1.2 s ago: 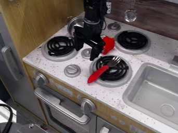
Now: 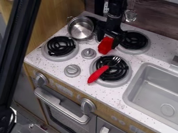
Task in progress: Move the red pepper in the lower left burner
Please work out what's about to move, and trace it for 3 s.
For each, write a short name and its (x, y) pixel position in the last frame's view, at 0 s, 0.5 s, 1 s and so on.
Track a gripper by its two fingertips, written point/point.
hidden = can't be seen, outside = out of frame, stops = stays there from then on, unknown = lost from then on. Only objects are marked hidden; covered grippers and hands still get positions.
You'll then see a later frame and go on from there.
red pepper: (106, 45) (107, 45) (101, 42) (85, 33) (68, 29) (58, 37) (57, 43)
black robot gripper: (99, 41)/(113, 48) (100, 44)/(114, 51) (94, 43)/(107, 49) (79, 36)/(92, 40) (61, 32)/(75, 35) (51, 40)/(65, 43) (50, 47)/(63, 50)

